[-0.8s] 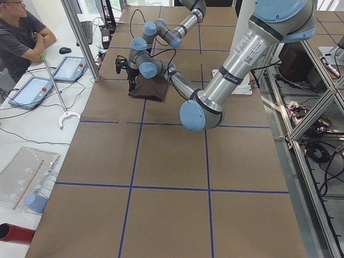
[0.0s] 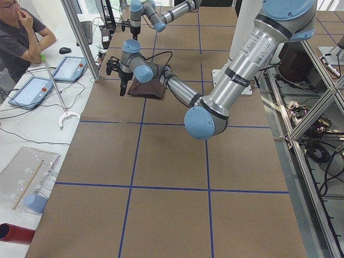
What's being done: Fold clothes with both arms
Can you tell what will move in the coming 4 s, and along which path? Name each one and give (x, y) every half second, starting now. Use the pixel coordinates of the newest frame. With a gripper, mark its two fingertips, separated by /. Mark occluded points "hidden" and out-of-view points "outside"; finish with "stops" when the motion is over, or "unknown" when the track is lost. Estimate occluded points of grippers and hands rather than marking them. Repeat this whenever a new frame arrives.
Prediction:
robot's left gripper: (121, 97)/(123, 86) (101, 133)/(111, 121) (110, 177)/(125, 163) (119, 191)/(133, 175) (124, 192)/(135, 175) (132, 191)/(140, 173) (136, 192)/(143, 174) (137, 193)/(144, 174) (138, 194)/(145, 175)
robot's right gripper: (136, 48)/(136, 42) (146, 20)/(145, 15) (164, 6)/(162, 2) (169, 5)/(167, 1) (171, 3)/outside (173, 2)/outside stops

